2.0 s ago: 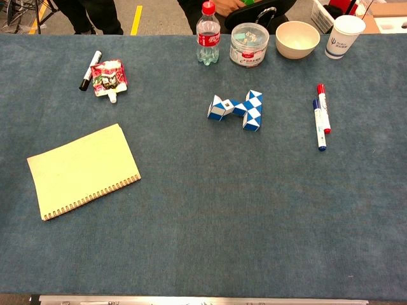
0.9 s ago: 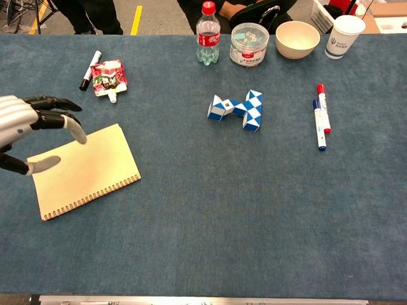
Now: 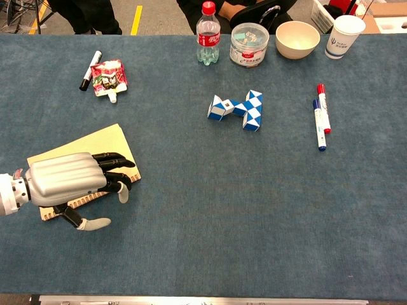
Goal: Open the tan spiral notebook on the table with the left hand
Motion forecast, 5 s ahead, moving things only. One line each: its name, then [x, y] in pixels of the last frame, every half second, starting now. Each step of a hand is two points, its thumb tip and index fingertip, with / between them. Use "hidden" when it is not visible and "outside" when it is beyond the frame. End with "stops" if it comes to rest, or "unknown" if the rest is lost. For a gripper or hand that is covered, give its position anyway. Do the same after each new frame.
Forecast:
tan spiral notebook: [82, 170] [82, 170] [69, 163] [59, 158] [59, 158] [59, 158] [68, 163] [82, 164] [87, 165] stops
left robot hand: [110, 221]/[123, 202] [114, 215]/[123, 198] [108, 189]/[115, 174] [84, 162]/[87, 149] [35, 150]/[35, 141] [19, 160]/[16, 154] [30, 176]/[26, 171] [46, 177]/[51, 163] [45, 166]/[69, 145] [43, 166]/[79, 143] [39, 173]/[73, 149]

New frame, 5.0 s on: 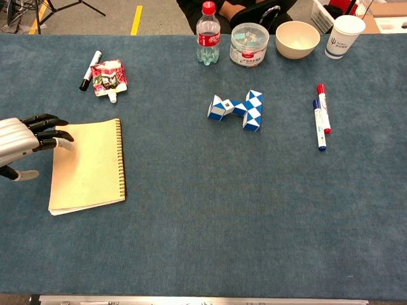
tan spiral notebook: [87, 165] [87, 165] [88, 165] [102, 159] [114, 154] [101, 156] [68, 159] [54, 157] [59, 162] [70, 171] [81, 176]
left robot hand: [39, 173]/[73, 149] [48, 180]/[81, 152] [55, 180]/[88, 152] [71, 177]/[100, 151] [85, 163]/[104, 155] [70, 162]/[79, 163] [32, 151]/[42, 154] [34, 141]/[40, 148] [72, 157]/[74, 165] [105, 182]/[115, 184] [131, 201]/[159, 187]

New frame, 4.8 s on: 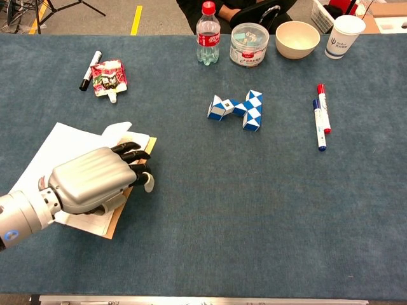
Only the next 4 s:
tan spiral notebook: [79, 176] [82, 176] [85, 177] [85, 177] [86, 179] [86, 179] stops
left robot hand: [125, 198]/[148, 191] [139, 205]/[175, 180] [143, 219]/[183, 186] [105, 174]/[148, 135] [64, 135]/[97, 95] [82, 194]/[119, 165] [89, 194]/[126, 164] [39, 121]/[60, 74] outside

